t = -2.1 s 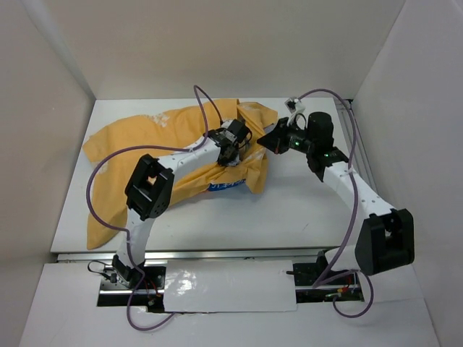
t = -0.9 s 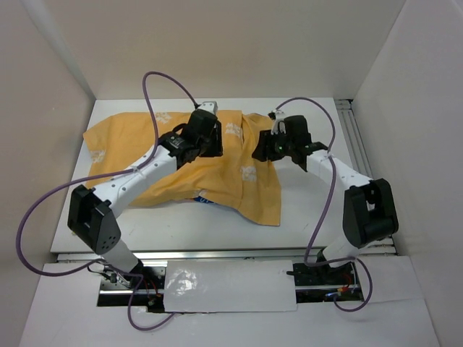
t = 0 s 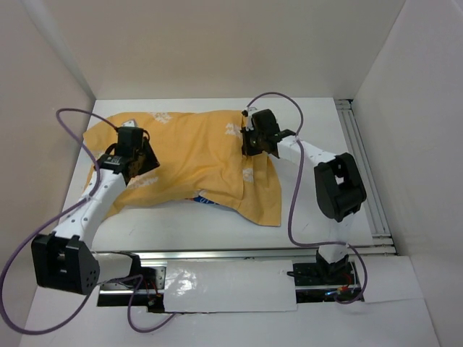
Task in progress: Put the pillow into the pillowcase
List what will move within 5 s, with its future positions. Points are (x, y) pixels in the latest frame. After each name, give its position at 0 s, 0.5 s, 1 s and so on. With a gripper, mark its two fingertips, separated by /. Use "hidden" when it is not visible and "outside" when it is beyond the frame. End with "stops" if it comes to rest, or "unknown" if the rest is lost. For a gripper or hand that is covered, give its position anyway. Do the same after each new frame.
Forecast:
blue and yellow cartoon pillowcase with pillow: (181, 161) (181, 163) (183, 166) (185, 169) (186, 170) (187, 171) (187, 171) (187, 172) (189, 173) (196, 130) (194, 93)
robot's left gripper: (147, 166)/(156, 162) (137, 167)/(145, 162) (118, 139)/(137, 124) (126, 170)/(144, 157) (133, 174)/(149, 160) (116, 141)/(136, 125) (102, 127)/(119, 113) (127, 130)/(127, 130) (125, 131)/(125, 131) (113, 72)/(113, 72) (107, 115)/(108, 114)
robot's right gripper: (242, 152)/(242, 152) (240, 135)/(240, 135) (224, 136)/(246, 129) (207, 166)/(222, 158) (263, 182)/(280, 182) (263, 120)/(286, 122) (262, 117)/(283, 122) (256, 122)/(275, 127) (241, 131)/(249, 133) (258, 73)/(258, 73) (284, 94)/(287, 93)

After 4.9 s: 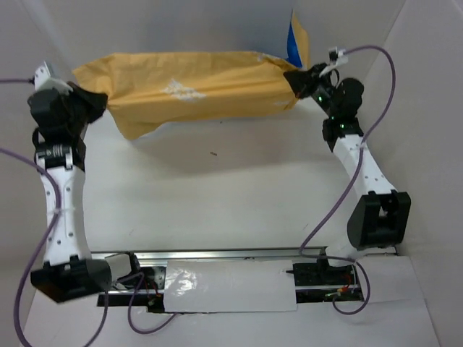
blue and yellow cartoon pillowcase with pillow: (192, 86) (200, 126) (208, 166) (207, 167) (207, 172) (206, 173) (206, 172) (212, 167) (222, 159) (232, 152) (232, 152)
robot's left gripper: (103, 95)/(103, 95) (101, 179)/(116, 158) (126, 175)/(144, 159) (155, 205)/(176, 194) (155, 245)/(179, 234) (168, 226)/(193, 216) (149, 187)/(169, 174) (172, 159)/(191, 152) (152, 147)/(169, 135) (141, 124)/(158, 114) (147, 123)/(154, 120)
robot's right gripper: (287, 73)/(287, 73) (291, 140)/(311, 147) (257, 145)/(280, 145) (291, 165)/(312, 175) (298, 166)/(318, 177) (262, 146)/(284, 147) (256, 147)/(264, 147) (283, 141)/(283, 141) (279, 137)/(298, 143) stops

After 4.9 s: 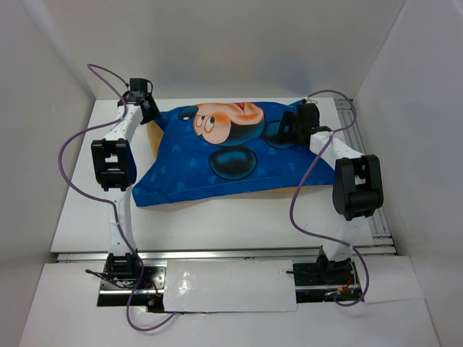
blue and yellow cartoon pillowcase with pillow: (232, 152) (232, 152) (231, 151) (227, 148) (227, 148) (227, 148) (227, 148) (227, 148) (225, 146) stops
robot's left gripper: (148, 122)/(157, 118) (138, 129)/(145, 126) (143, 129)/(143, 129) (114, 118)/(130, 111) (120, 112)/(140, 108) (136, 132)/(155, 124) (138, 146)/(155, 138) (149, 149)/(149, 149) (127, 131)/(127, 131) (100, 129)/(120, 121) (123, 103)/(145, 97)
robot's right gripper: (280, 135)/(300, 141) (280, 136)/(300, 141) (281, 137)/(300, 142) (281, 139)/(300, 144) (280, 139)/(299, 144) (279, 140)/(298, 145) (280, 140)/(299, 145) (279, 141)/(298, 145) (279, 141)/(297, 146) (279, 138)/(301, 143) (288, 124)/(312, 129)

